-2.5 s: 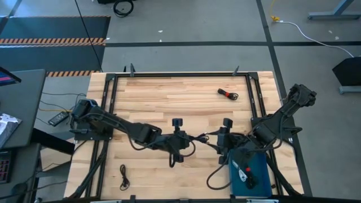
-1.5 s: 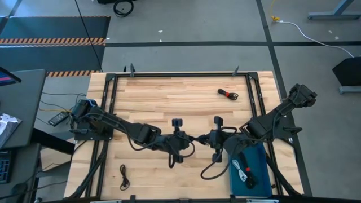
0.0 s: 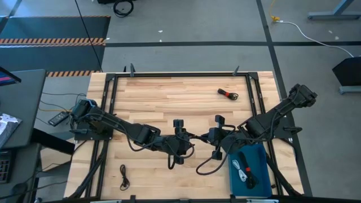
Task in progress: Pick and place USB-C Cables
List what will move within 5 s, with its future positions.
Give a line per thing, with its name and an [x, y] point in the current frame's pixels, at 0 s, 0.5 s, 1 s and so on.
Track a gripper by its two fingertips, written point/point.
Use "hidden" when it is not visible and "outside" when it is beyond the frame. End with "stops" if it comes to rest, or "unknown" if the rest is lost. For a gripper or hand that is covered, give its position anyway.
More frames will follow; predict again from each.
black coiled cable: [199, 138] [199, 138] [199, 138] [202, 139] [211, 143] hidden hidden hidden hidden hidden hidden
robot's right gripper: [202, 137]/[202, 137] [202, 137]/[202, 137] [202, 137]/[202, 137] [204, 137]/[204, 136] [220, 141]/[220, 141] [245, 153]/[245, 152] [249, 156]/[249, 155] [246, 163]/[246, 162] [245, 167]/[247, 161] [247, 169]/[249, 162] [243, 169]/[245, 161]

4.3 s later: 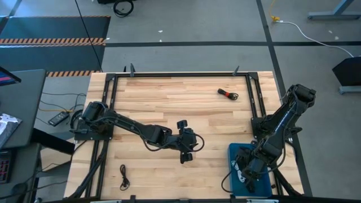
robot's left gripper: [196, 135]/[198, 143] [197, 135]/[198, 143] [197, 136]/[198, 143] [196, 136]/[197, 143] [199, 138]/[199, 146] [205, 143]/[205, 151] [186, 130]/[187, 138] [180, 125]/[180, 131] stops
robot's right gripper: [245, 168]/[248, 161] [243, 170]/[246, 162] [244, 170]/[247, 162] [236, 160]/[238, 153] [218, 139]/[221, 131] [211, 127]/[214, 120] [211, 126]/[215, 119] [202, 119]/[206, 112] [212, 109]/[215, 103] [218, 102]/[221, 96] [220, 101]/[224, 96]

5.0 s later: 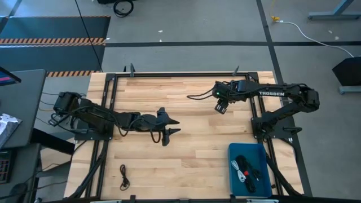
robot's right gripper: [220, 101]/[224, 96] [223, 100]/[227, 95] [227, 100]/[230, 95] [229, 97]/[232, 91] [228, 100]/[230, 95] [230, 100]/[233, 94] [231, 101]/[234, 95] [234, 104]/[237, 99] [232, 109]/[234, 104] [220, 96]/[221, 91] [221, 95]/[223, 90]

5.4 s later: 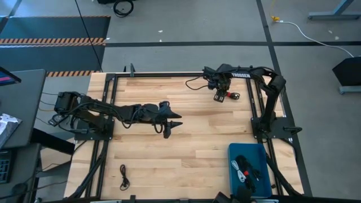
black cable with red strap: [230, 95] [230, 95] [230, 94] [230, 94] [230, 94] [223, 96] [210, 101] [202, 105] hidden hidden [206, 106]
robot's right gripper: [223, 94]/[225, 90] [224, 95]/[226, 91] [222, 96]/[224, 92] [221, 96]/[223, 92] [222, 93]/[222, 92] [219, 93]/[219, 93] [217, 101]/[217, 101] [204, 104]/[205, 100] [202, 109]/[202, 101] [202, 110]/[201, 104] [201, 108]/[201, 107]

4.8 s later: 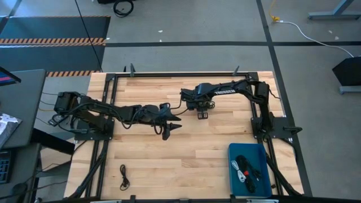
black cable with red strap: [205, 105] [207, 108] [206, 111] [208, 113] [214, 118] [219, 126] [220, 133] [223, 139] [232, 148] hidden hidden
robot's left gripper: [181, 120]/[182, 126] [181, 120]/[182, 126] [181, 120]/[182, 125] [182, 119]/[182, 125] [181, 121]/[181, 128] [181, 123]/[181, 130] [182, 122]/[181, 129] [181, 123]/[181, 130] [181, 122]/[181, 129] [181, 122]/[181, 129] [178, 130]/[178, 137]
robot's right gripper: [201, 109]/[201, 106] [203, 109]/[203, 108] [202, 113]/[202, 113] [203, 116]/[203, 115] [208, 120]/[208, 119] [214, 130]/[214, 129] [214, 136]/[214, 135] [215, 140]/[215, 139] [227, 145]/[227, 144] [244, 156]/[245, 155] [250, 154]/[251, 151]

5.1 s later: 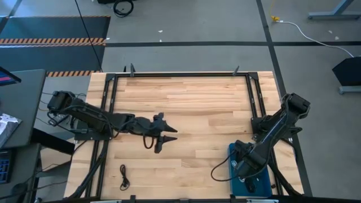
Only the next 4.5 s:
black coiled cable: [124, 178] [124, 178] [124, 178] [124, 178] [124, 178] [124, 178] [123, 178] [149, 160] [163, 146] [171, 132]
robot's left gripper: [177, 132]/[177, 138] [165, 149]/[166, 154] [139, 169]/[143, 173] [120, 177]/[126, 178] [121, 176]/[128, 177] [120, 176]/[126, 178] [122, 176]/[123, 177] [148, 162]/[149, 163] [167, 144]/[167, 145] [173, 131]/[173, 132]
robot's right gripper: [249, 153]/[250, 151] [240, 153]/[243, 146] [224, 154]/[226, 145] [213, 139]/[215, 131] [212, 137]/[213, 129] [214, 141]/[215, 133] [216, 145]/[216, 136] [210, 150]/[209, 141] [193, 156]/[193, 146] [183, 143]/[184, 133]

